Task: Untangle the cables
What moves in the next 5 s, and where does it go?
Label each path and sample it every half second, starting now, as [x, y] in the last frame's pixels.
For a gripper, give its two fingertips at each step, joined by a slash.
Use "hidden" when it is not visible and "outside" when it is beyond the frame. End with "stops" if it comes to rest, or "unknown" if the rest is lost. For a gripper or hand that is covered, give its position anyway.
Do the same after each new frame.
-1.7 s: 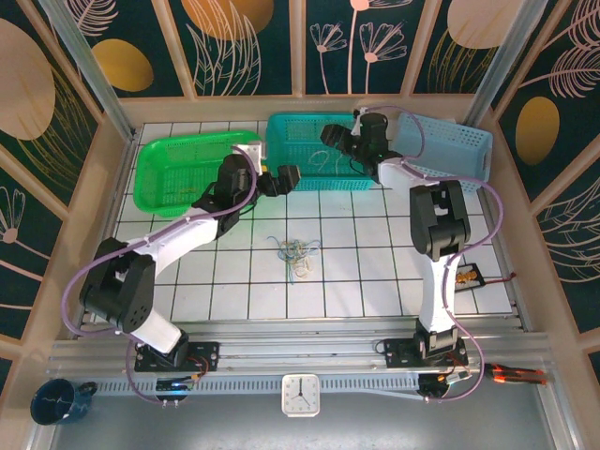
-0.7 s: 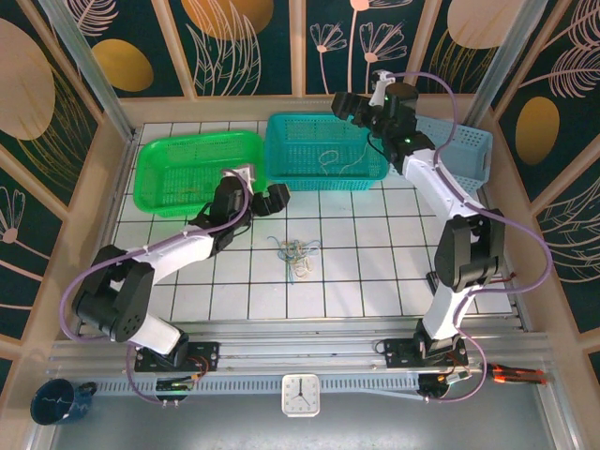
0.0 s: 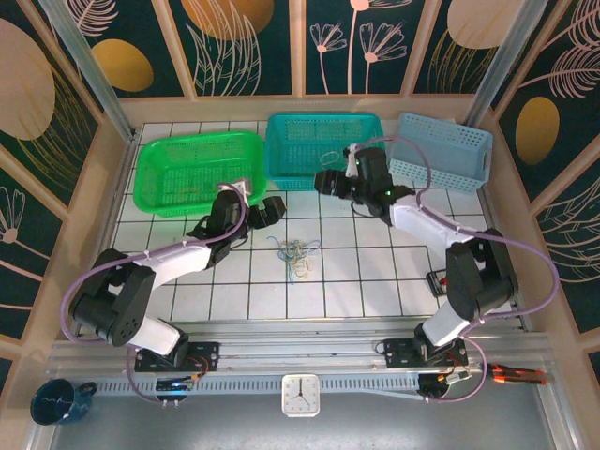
white cable: [301, 260] [301, 260] [301, 260] [301, 259] [301, 259] [301, 258] [302, 258] [301, 254] [299, 242] [300, 224] [302, 220]
blue cable: [290, 251] [290, 251] [290, 251] [290, 251] [290, 251] [290, 250] [290, 250] [289, 249] [289, 245] [290, 240] [293, 237]
tangle of yellow, blue and white cables: [297, 257] [297, 257] [297, 257] [297, 256] [297, 256] [297, 255] [297, 255] [296, 253] [294, 247] [296, 239] [299, 237]
robot's left gripper: [255, 209]/[280, 202] [256, 212]/[281, 207] [256, 214]/[281, 208] [255, 217]/[280, 210] [256, 218]/[280, 211] [257, 219]/[281, 212] [257, 219]/[281, 212] [257, 219]/[281, 212] [256, 221]/[280, 214] [256, 221]/[280, 215] [268, 221]/[290, 221]
robot's right gripper: [318, 180]/[337, 182] [295, 245]/[306, 244] [295, 252]/[305, 249] [298, 248]/[307, 246] [302, 227]/[315, 226] [304, 267]/[316, 262] [305, 277]/[315, 272] [305, 270]/[310, 268] [305, 251]/[305, 250] [309, 217]/[309, 217] [309, 215]/[310, 215]

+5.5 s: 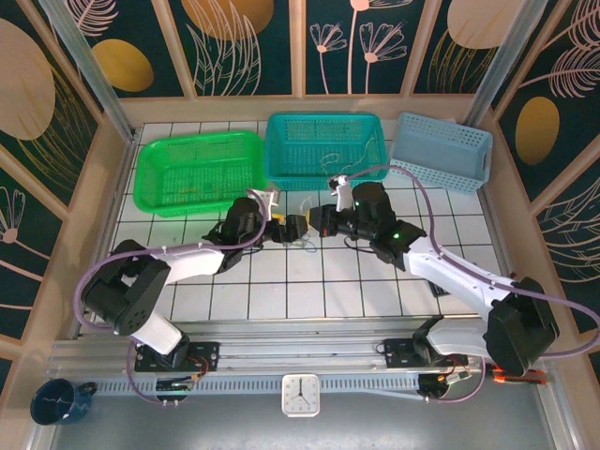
white cable: [304, 217] [302, 185] [303, 187] [302, 191] [304, 191] [306, 165] [308, 140] [334, 95] [327, 112] [326, 135] [320, 155]
blue cable: [296, 236] [301, 221] [298, 227] [297, 228] [303, 233] [299, 242] [294, 252] stops
tangle of yellow, blue and white cables: [301, 236] [304, 221] [301, 228] [300, 228] [305, 234] [301, 244] [296, 254] stops
robot's left gripper: [284, 218]/[307, 220] [281, 235]/[299, 236] [275, 237]/[296, 239] [267, 235]/[289, 240] [286, 207]/[306, 215] [300, 212]/[308, 214] [293, 235]/[300, 237] [291, 239]/[300, 241] [287, 221]/[307, 227] [276, 208]/[298, 212] [263, 210]/[287, 208]
robot's right gripper: [307, 214]/[307, 214] [301, 164]/[301, 164] [301, 154]/[301, 154] [301, 174]/[301, 174] [295, 183]/[295, 183] [285, 170]/[285, 170] [322, 102]/[322, 102] [353, 69]/[353, 69] [336, 87]/[336, 87] [315, 114]/[323, 118] [321, 126]/[335, 131]

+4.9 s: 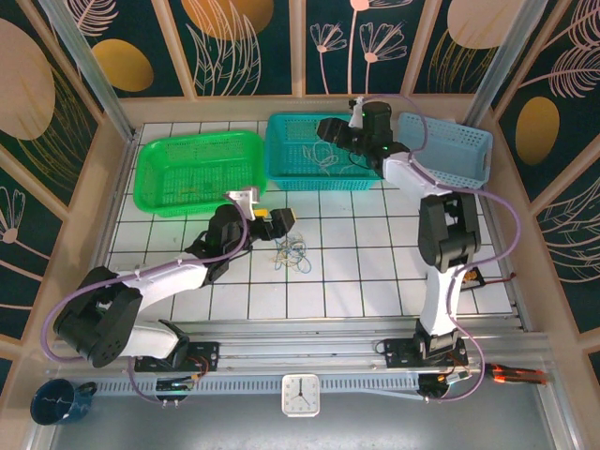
blue cable: [292, 251] [291, 250] [291, 250] [291, 250] [291, 250] [291, 249] [295, 241] [298, 233] [303, 233] [308, 233] [309, 233]
tangle of yellow, blue and white cables: [292, 254] [292, 254] [292, 254] [292, 254] [292, 255] [293, 254] [298, 251] [302, 248] [304, 248] stops
robot's left gripper: [267, 211]/[291, 210] [250, 189]/[274, 182] [244, 181]/[270, 174] [243, 213]/[268, 206] [244, 218]/[268, 210] [244, 219]/[268, 211] [244, 221]/[268, 213] [247, 223]/[270, 213] [262, 242]/[279, 230] [283, 237]/[295, 224] [292, 234]/[300, 219]
robot's right gripper: [319, 128]/[332, 133] [303, 165]/[318, 166] [291, 232]/[307, 227] [285, 245]/[300, 238] [282, 241]/[297, 234] [288, 235]/[292, 233] [293, 217]/[293, 217] [308, 212]/[308, 212] [323, 219]/[323, 219] stops

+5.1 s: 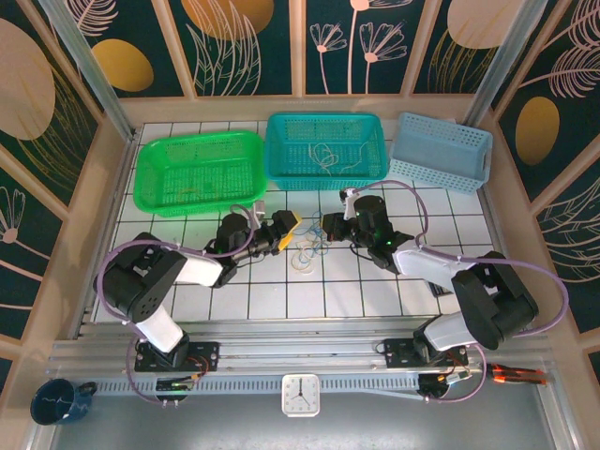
blue cable: [309, 233] [311, 233] [312, 230] [310, 221] [303, 218] [297, 222] [294, 225] [293, 225] [293, 225] [291, 217] [288, 203]
tangle of yellow, blue and white cables: [307, 247] [308, 247] [309, 246] [309, 240] [305, 240] [298, 243] [293, 244] [292, 243] [292, 243] [289, 246] [284, 251]
robot's left gripper: [292, 234]/[300, 219] [298, 232]/[304, 221] [304, 223]/[304, 222] [300, 189]/[300, 189] [292, 186]/[292, 186] [289, 195]/[289, 195] [287, 199]/[287, 199] [286, 199]/[286, 199] [286, 199]/[286, 199] [286, 203]/[286, 203] [275, 216]/[289, 222]
robot's right gripper: [323, 219]/[323, 219] [324, 218]/[324, 218] [327, 224]/[327, 224] [329, 231]/[329, 231] [325, 235]/[327, 235] [325, 206]/[341, 209] [314, 191]/[327, 199] [304, 194]/[314, 204] [301, 193]/[305, 200] [304, 189]/[304, 189] [311, 145]/[311, 145]

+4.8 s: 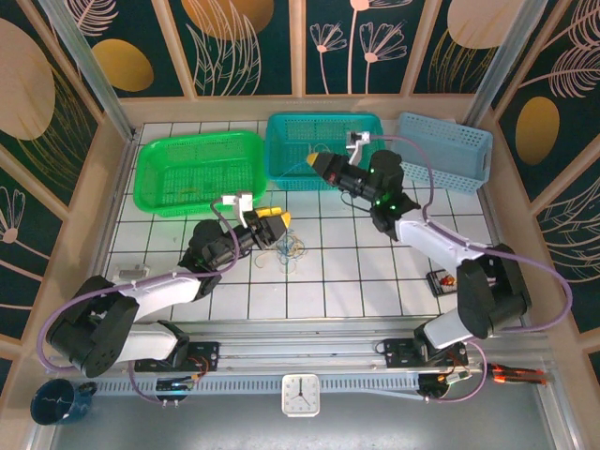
blue cable: [287, 206] [290, 199] [292, 193] [300, 181] [322, 149] [345, 109] [368, 69] [401, 46] [422, 58] [431, 60] [438, 68]
tangle of yellow, blue and white cables: [284, 250] [285, 251] [288, 248] [296, 242] [301, 238] [299, 238] stops
robot's left gripper: [281, 210]/[289, 214] [272, 222]/[289, 228] [281, 228]/[296, 232] [293, 231]/[299, 233] [290, 243]/[294, 244] [290, 244]/[294, 245] [285, 233]/[299, 236] [281, 220]/[302, 223] [283, 206]/[304, 209] [288, 204]/[308, 207] [289, 207]/[309, 209]
robot's right gripper: [309, 159]/[309, 159] [313, 148]/[313, 148] [317, 136]/[317, 136] [318, 123]/[318, 123] [348, 68]/[348, 68] [412, 3]/[412, 3] [421, 13]/[422, 13] [435, 8]/[435, 8] [461, 16]/[461, 16] [476, 8]/[476, 8] outside

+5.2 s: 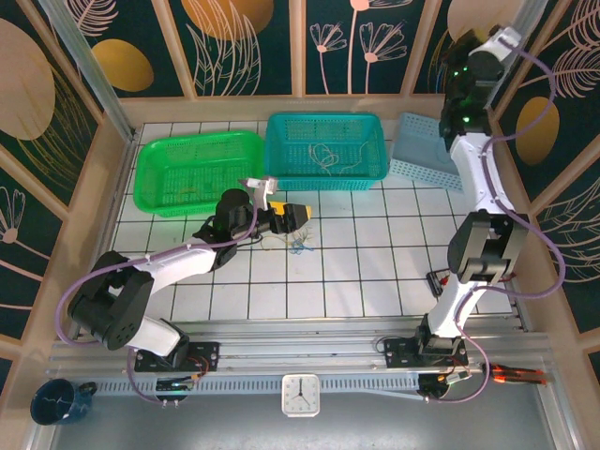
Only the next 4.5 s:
blue cable: [441, 78] [414, 119] [404, 148] [413, 155] [414, 156] [411, 159] [408, 175] [413, 176] stops
light blue basket: [441, 152] [441, 152] [441, 152] [441, 152] [441, 152] [439, 154] [434, 168] stops
robot's left gripper: [289, 206]/[309, 209] [290, 206]/[309, 208] [290, 205]/[309, 207] [290, 205]/[309, 207] [288, 210]/[306, 210] [284, 207]/[302, 207] [281, 209]/[298, 209] stops
robot's right gripper: [474, 31]/[474, 31] [422, 59]/[422, 59] [424, 87]/[424, 87] [448, 107]/[448, 107] [434, 140]/[434, 140] [417, 160]/[417, 160] [418, 178]/[418, 178] [446, 155]/[446, 155] [461, 148]/[461, 148] [442, 146]/[458, 161]

